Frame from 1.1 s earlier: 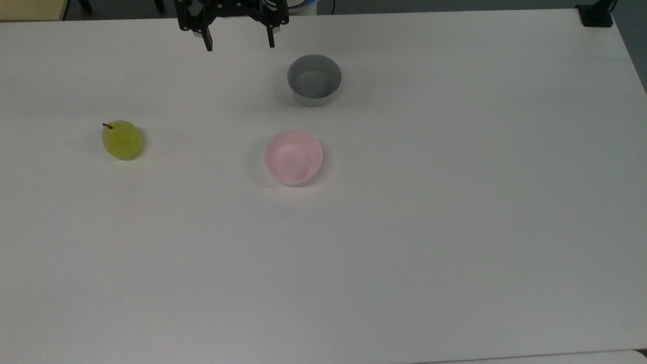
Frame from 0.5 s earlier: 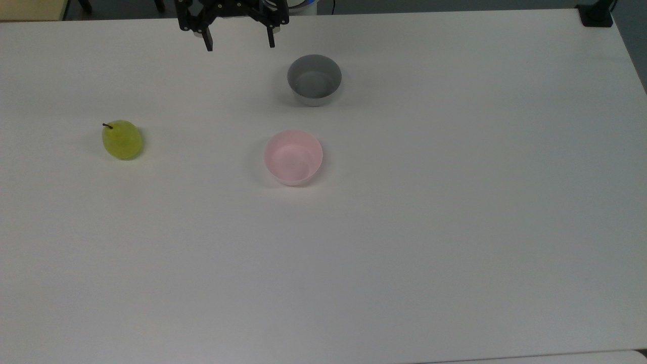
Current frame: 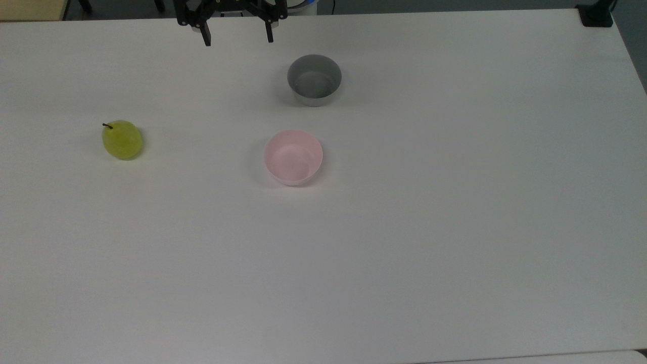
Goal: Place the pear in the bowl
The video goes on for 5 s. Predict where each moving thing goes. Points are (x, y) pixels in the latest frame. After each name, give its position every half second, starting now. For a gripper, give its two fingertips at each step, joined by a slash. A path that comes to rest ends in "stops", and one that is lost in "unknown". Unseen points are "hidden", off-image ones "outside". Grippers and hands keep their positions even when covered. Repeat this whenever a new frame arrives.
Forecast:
green pear: (122, 140) (122, 140) (122, 140) (122, 140) (122, 140) (122, 140) (122, 140) (122, 139) (122, 129) (121, 94) (122, 65)
black robot gripper: (208, 44)/(271, 41) (202, 35)/(264, 31) (135, 29)/(199, 17) (71, 36)/(135, 20) (71, 83)/(127, 67) (81, 116)/(132, 99) (92, 140)/(138, 124) (103, 147)/(137, 136) (104, 135)/(137, 125) (103, 102)/(139, 90) (101, 73)/(140, 62)

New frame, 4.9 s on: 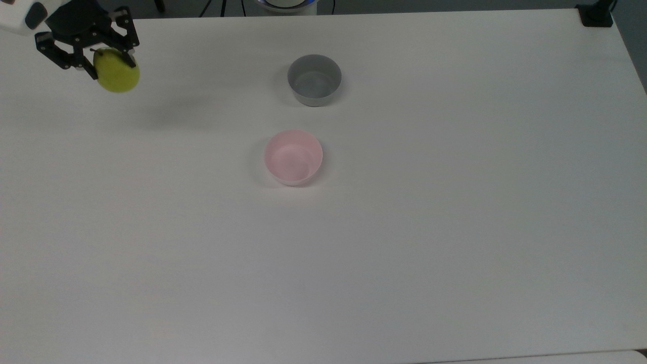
green pear: (116, 70) (139, 49) (204, 54) (260, 101) (296, 129) (298, 146) (296, 160) stops
black robot gripper: (96, 79)/(134, 67) (117, 57)/(159, 46) (182, 60)/(224, 52) (240, 105)/(278, 101) (278, 132)/(312, 128) (282, 148)/(315, 145) (280, 163)/(313, 160) (268, 158)/(309, 155) (251, 145)/(302, 142) (203, 82)/(262, 85) (166, 34)/(227, 38)

